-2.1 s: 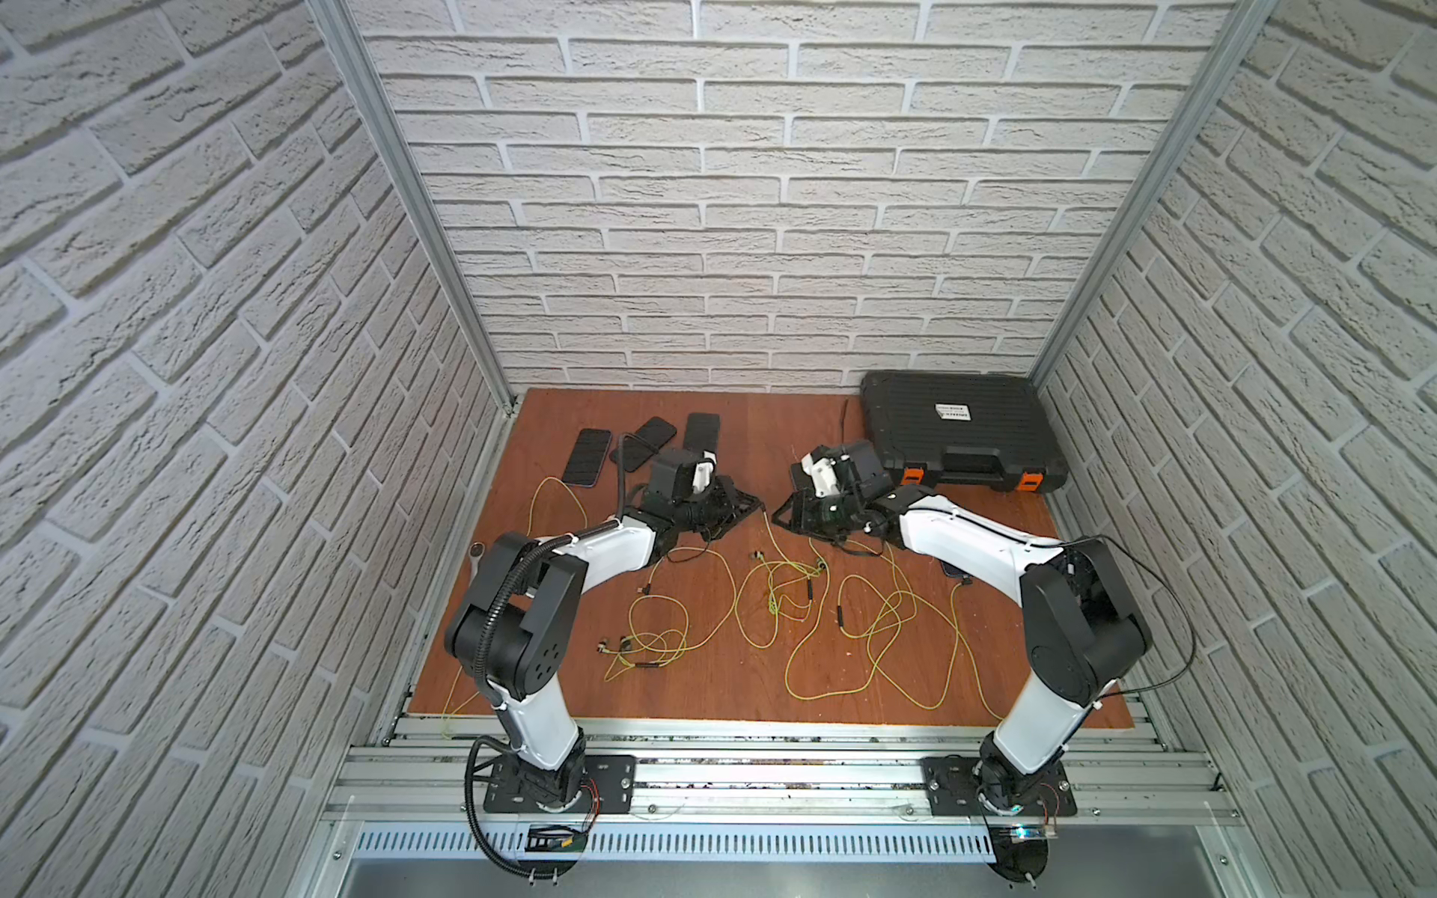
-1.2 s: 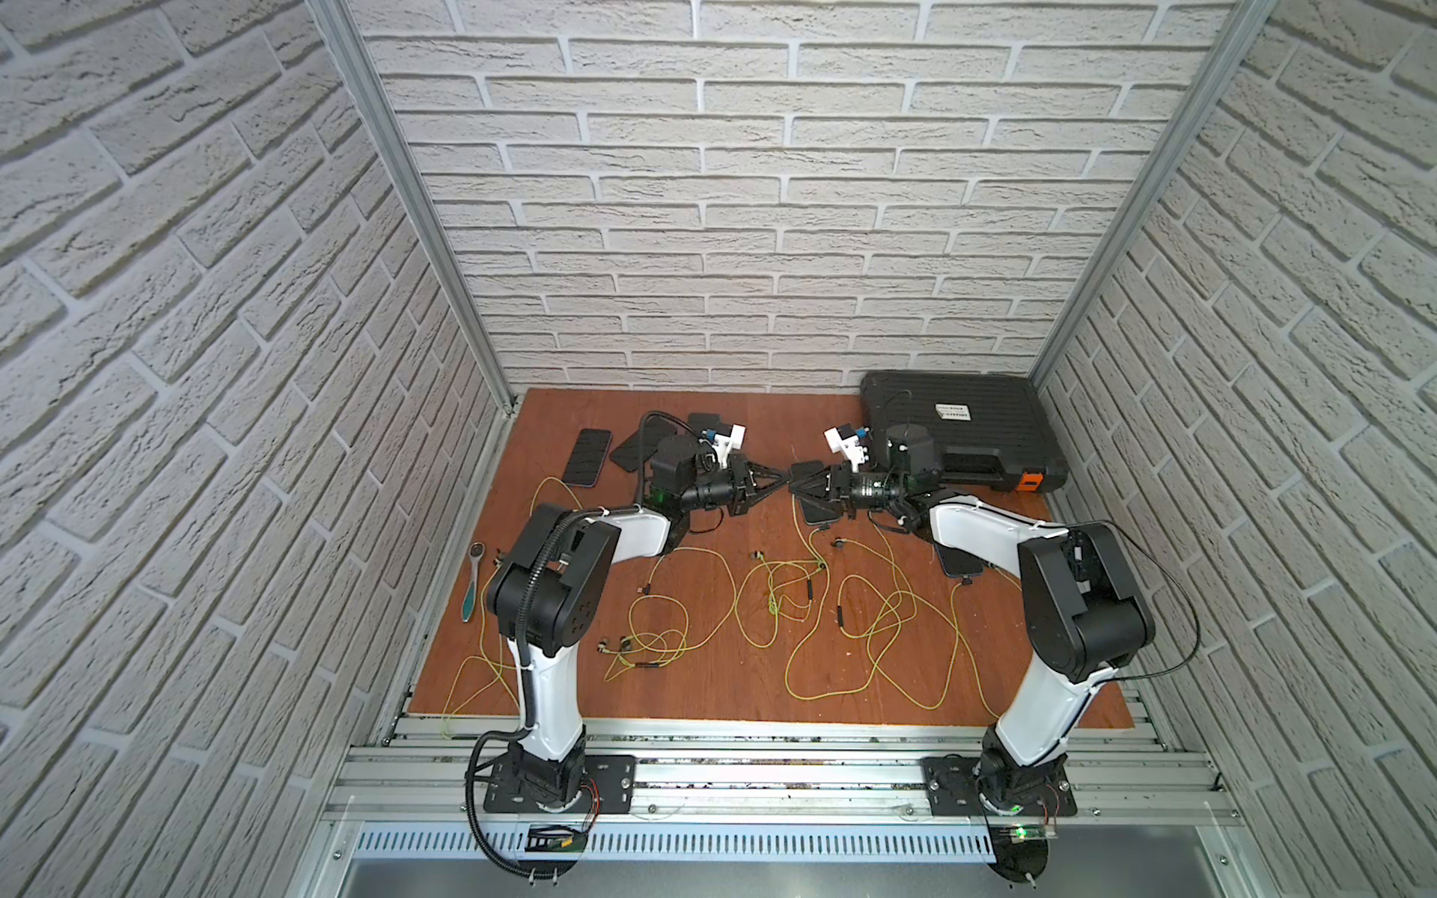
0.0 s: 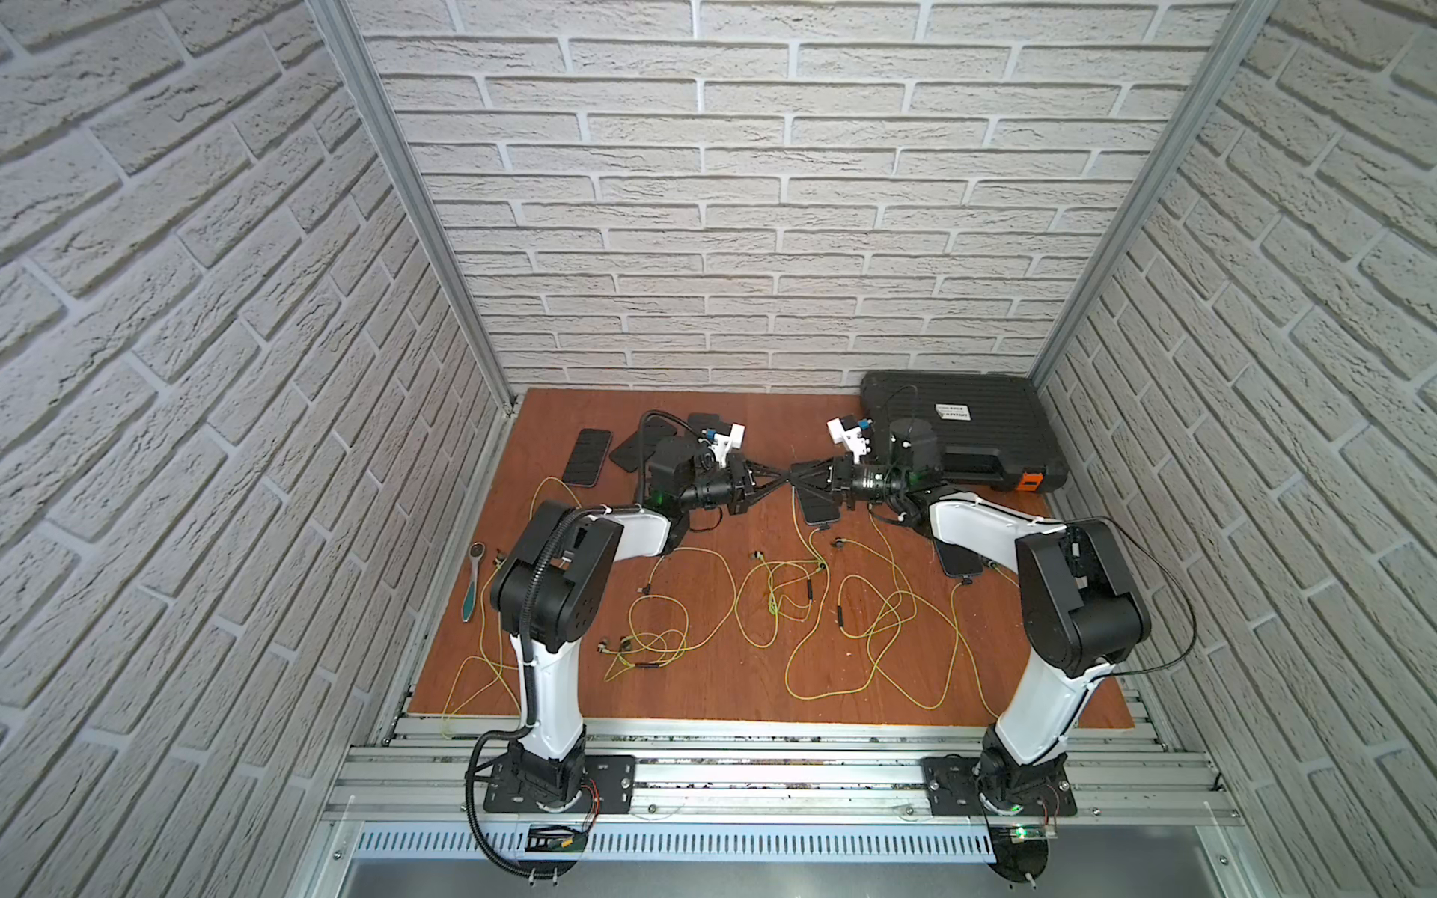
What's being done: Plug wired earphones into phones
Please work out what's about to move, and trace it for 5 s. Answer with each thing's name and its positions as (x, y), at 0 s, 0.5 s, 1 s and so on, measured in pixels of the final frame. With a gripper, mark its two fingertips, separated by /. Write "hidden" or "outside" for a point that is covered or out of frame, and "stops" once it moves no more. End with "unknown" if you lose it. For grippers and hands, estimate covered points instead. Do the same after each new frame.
black smartphone: (701, 440) (701, 440) (701, 440) (701, 440) (701, 440) (701, 440) (701, 440) (701, 441) (699, 460) (695, 486) (699, 482)
robot's left gripper: (789, 479)/(789, 478) (787, 482)/(789, 477) (788, 480)/(788, 480) (788, 480)/(788, 480) (781, 485)/(784, 478) (700, 424)/(731, 408) (670, 462)/(713, 460) (683, 456)/(722, 462) (679, 479)/(712, 484) (673, 487)/(713, 495) (678, 493)/(712, 499)
robot's right gripper: (792, 478)/(793, 480) (793, 478)/(794, 479) (793, 477)/(794, 480) (790, 477)/(791, 480) (790, 479)/(791, 480) (812, 489)/(814, 490) (833, 533)/(835, 534) (837, 539)/(840, 540) stops

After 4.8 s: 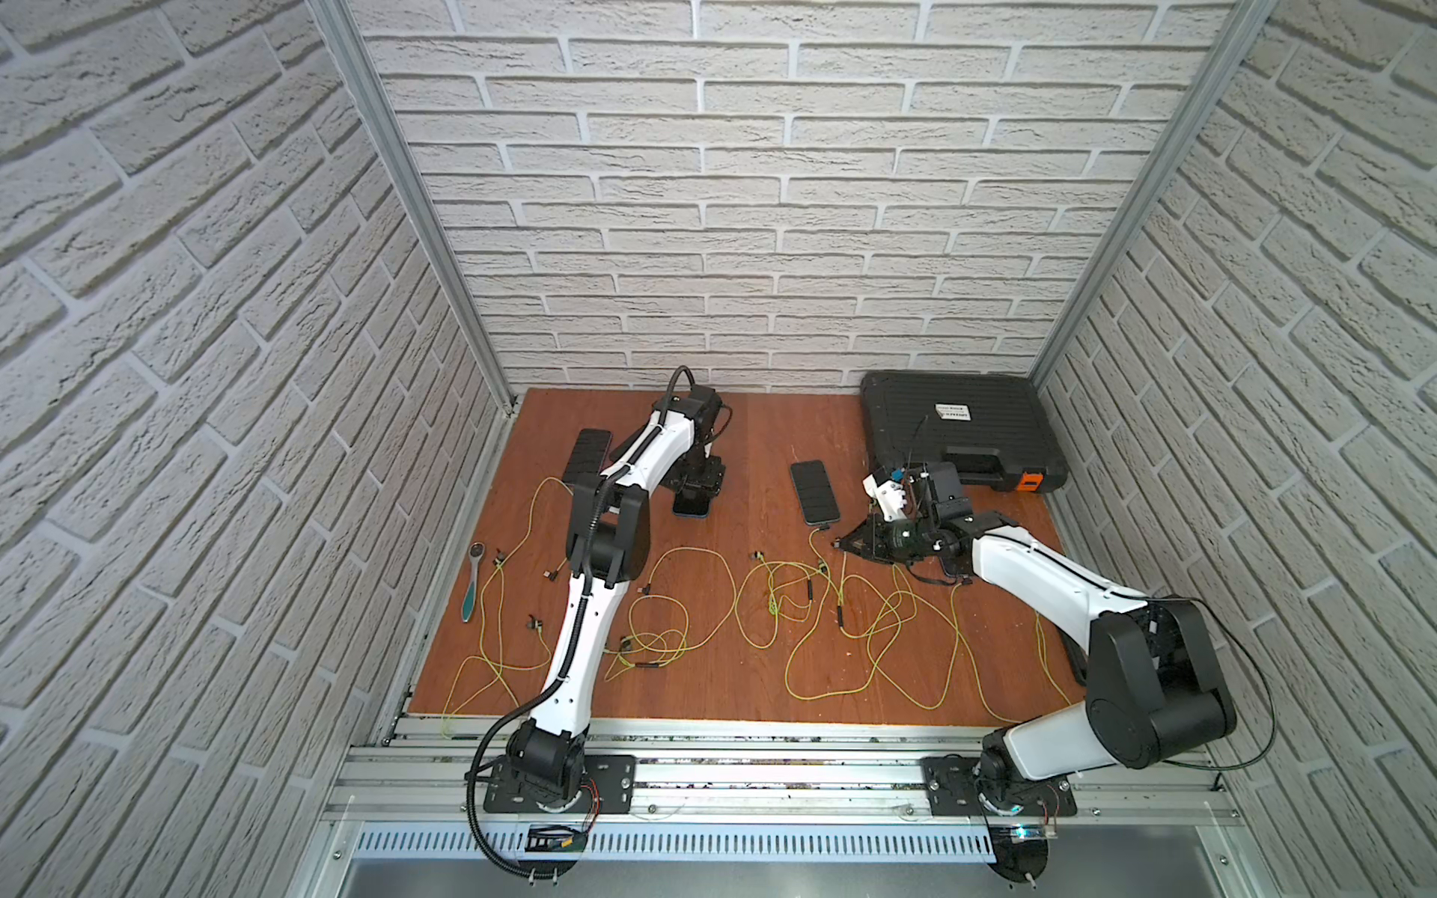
robot's left gripper: (678, 492)/(712, 498) (676, 502)/(711, 506) (698, 476)/(733, 455) (718, 517)/(726, 477) (725, 509)/(727, 467) stops
robot's right gripper: (841, 545)/(844, 545) (841, 547)/(844, 548) (788, 521)/(790, 520) (749, 513)/(752, 512) (761, 496)/(764, 495) stops

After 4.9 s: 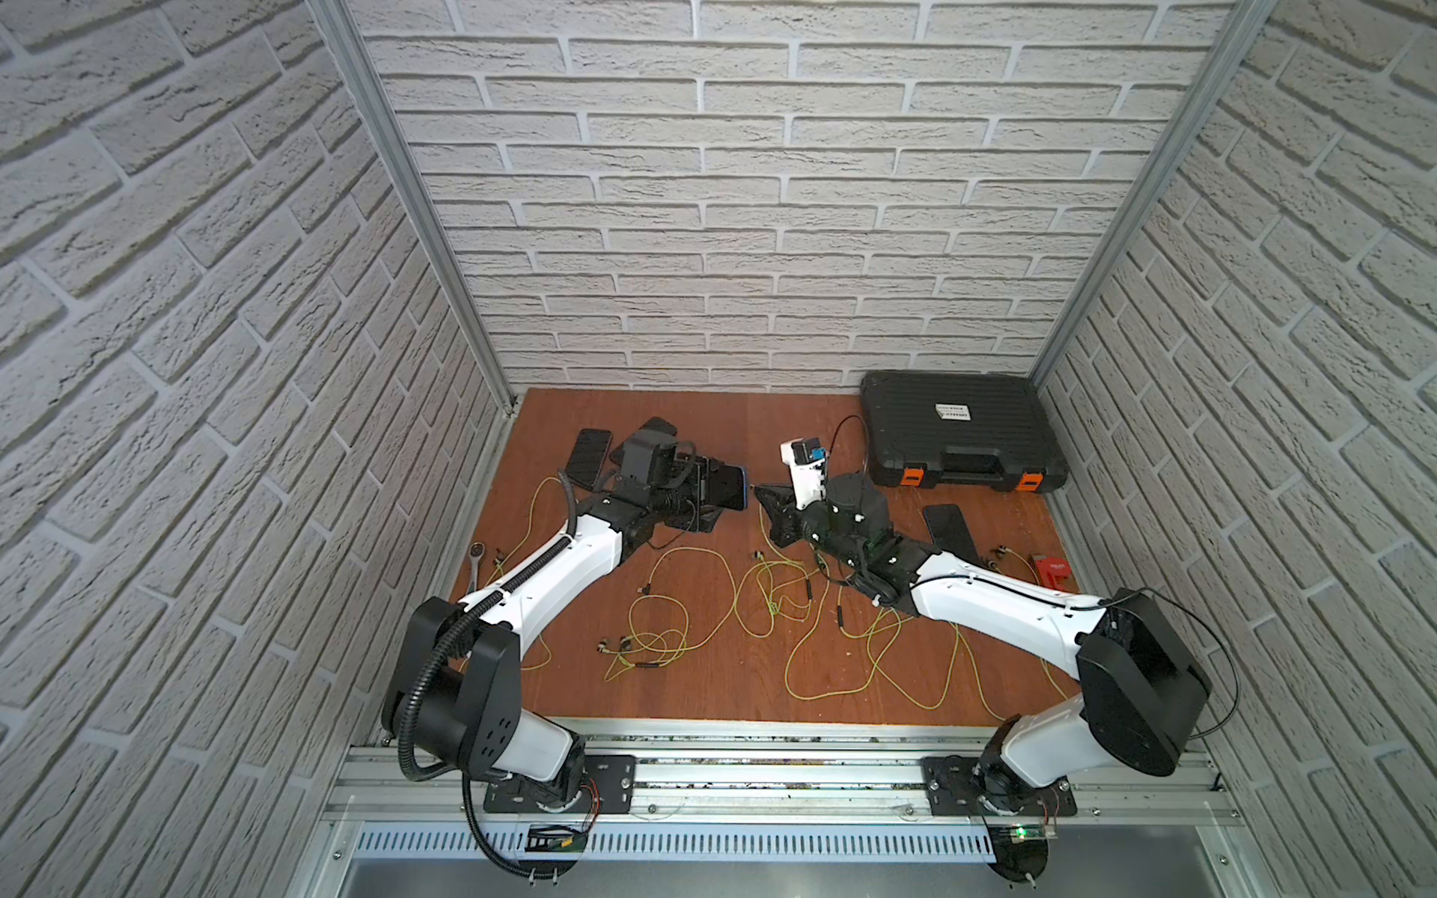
black smartphone: (712, 485) (710, 485) (710, 485) (709, 485) (705, 483) (705, 480) (712, 487) (725, 490) (733, 495) stops
robot's left gripper: (720, 506)/(720, 464) (720, 506)/(721, 464) (719, 506)/(720, 465) (719, 506)/(720, 464) (716, 504)/(716, 463) (718, 502)/(718, 461) (716, 510)/(723, 470) (704, 500)/(733, 478) (726, 512)/(759, 500) (713, 517)/(757, 502) (660, 531)/(694, 533)
robot's right gripper: (756, 490)/(759, 489) (753, 493)/(756, 492) (751, 491)/(754, 490) (749, 493)/(752, 492) (746, 490)/(749, 488) (742, 487)/(745, 486) (739, 498)/(765, 489) (799, 523)/(837, 517) (813, 540)/(854, 533) (823, 552)/(866, 541) (822, 550)/(864, 541)

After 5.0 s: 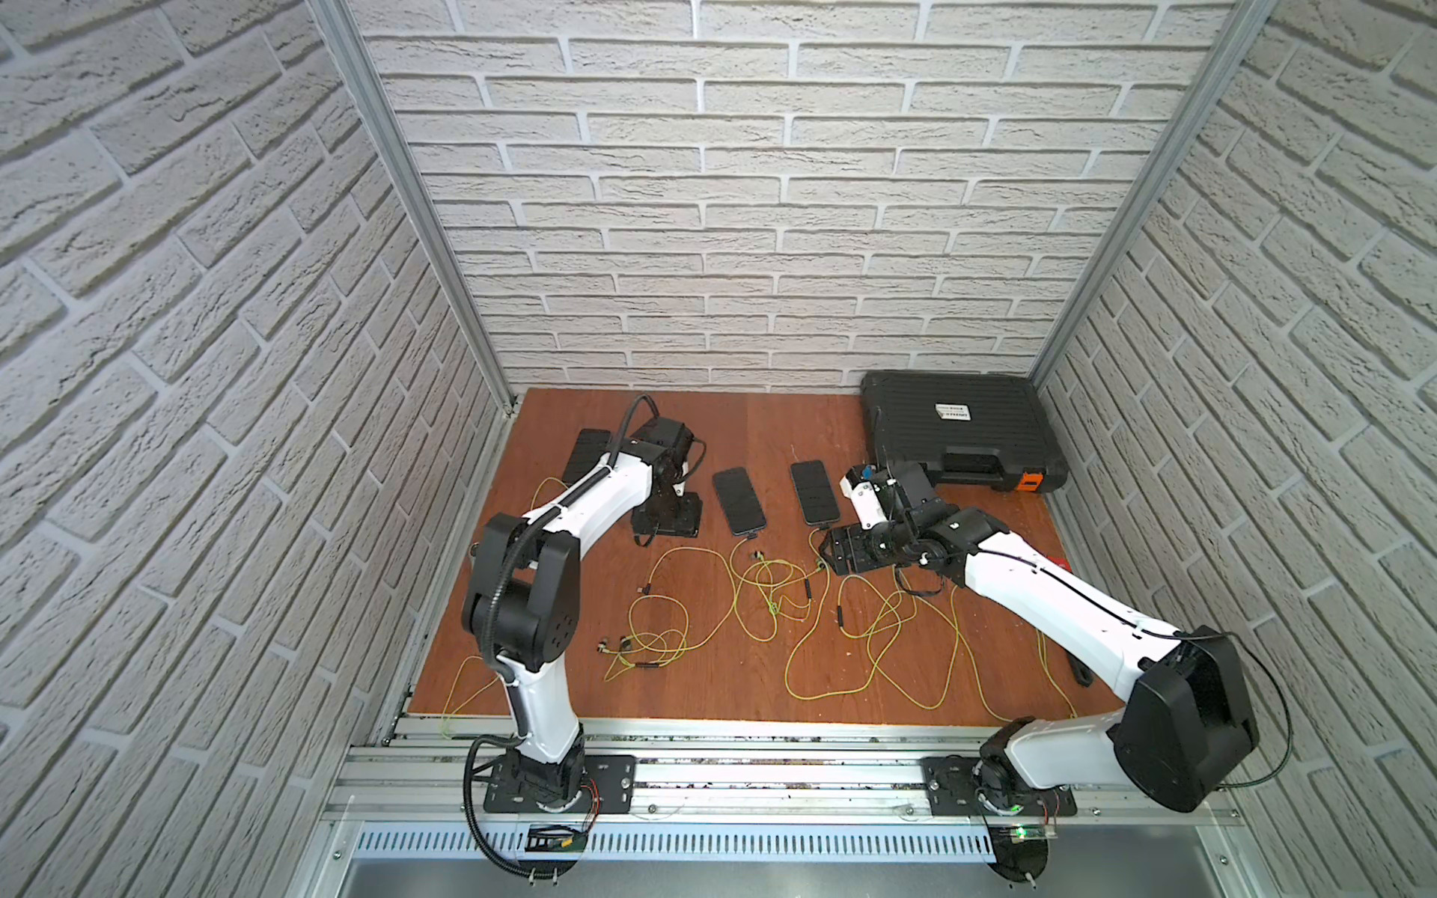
robot's left gripper: (660, 531)/(694, 534) (667, 542)/(696, 556) (677, 544)/(680, 545) (675, 531)/(676, 531) (666, 517)/(678, 515) (638, 569)/(659, 563) (650, 566)/(651, 565) (687, 548)/(688, 548) (666, 554)/(692, 544) (668, 579)/(683, 572) (674, 577)/(675, 577)
robot's right gripper: (822, 550)/(864, 541) (826, 549)/(868, 541) (828, 545)/(870, 537) (802, 546)/(834, 543) (759, 562)/(783, 561) (766, 568)/(790, 566) (771, 566)/(793, 564) (739, 575)/(756, 573) (725, 576)/(739, 576) (734, 579)/(750, 577) (738, 582)/(754, 580)

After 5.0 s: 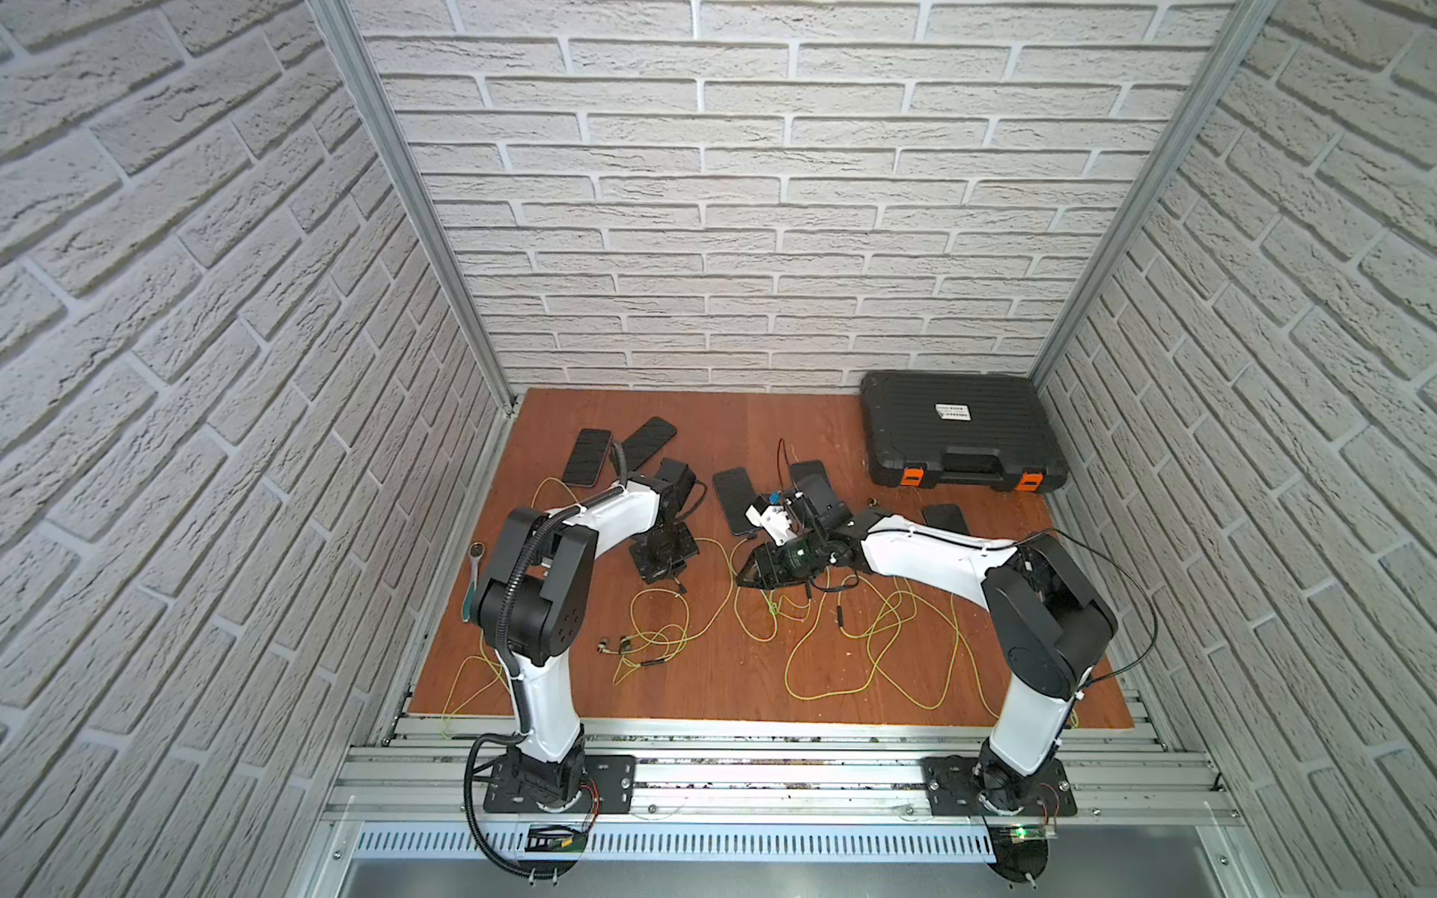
robot's left gripper: (674, 578)/(675, 577) (700, 528)/(701, 528) (706, 541)/(707, 541) (707, 542)/(708, 542) (708, 542)/(709, 542) (709, 543)/(710, 543) (705, 543)/(707, 543) (705, 544)/(706, 544) (705, 544)/(706, 544) (705, 544)/(707, 544) (650, 511)/(690, 500)
robot's right gripper: (738, 582)/(754, 580) (728, 573)/(742, 572) (714, 562)/(724, 562) (708, 557)/(716, 558) (709, 559)/(715, 560) (710, 559)/(712, 559) (709, 562)/(713, 563) (708, 563)/(711, 564) (706, 563)/(710, 564) (705, 563)/(708, 563) (717, 564)/(719, 565)

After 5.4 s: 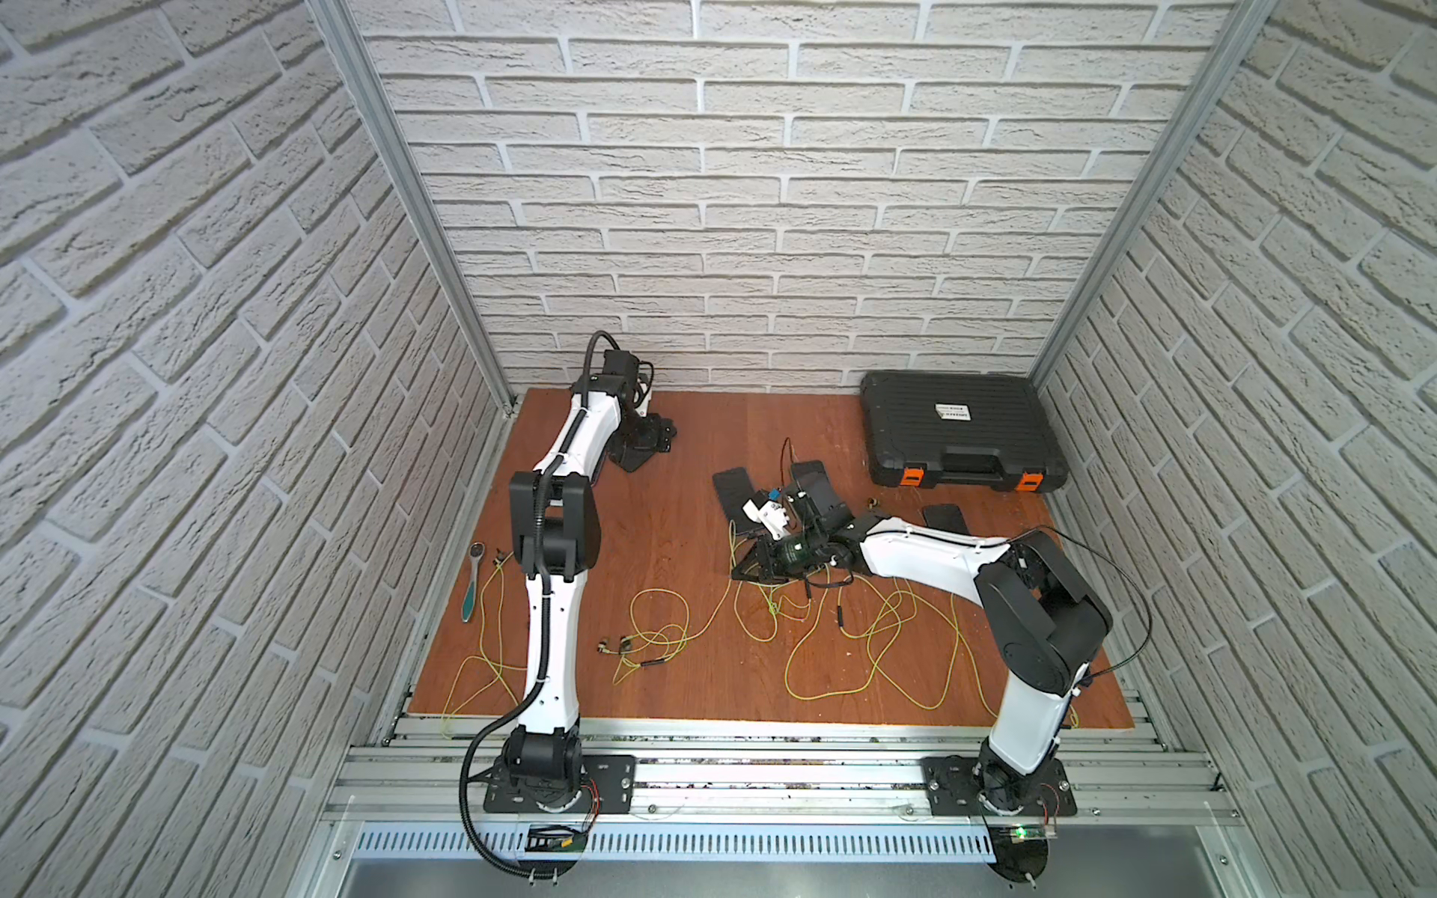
black smartphone: (642, 442) (642, 442) (645, 445) (652, 449) (655, 448) (658, 447) (656, 451) (656, 452) (658, 462) (662, 494) (671, 546)
robot's left gripper: (626, 445)/(669, 446) (621, 432)/(662, 435) (626, 449)/(659, 445) (631, 464)/(675, 469) (636, 467)/(669, 472) (626, 523)/(664, 526) (621, 456)/(666, 459) (633, 466)/(677, 471) (643, 469)/(675, 473) (644, 542)/(681, 545) (645, 539)/(695, 543)

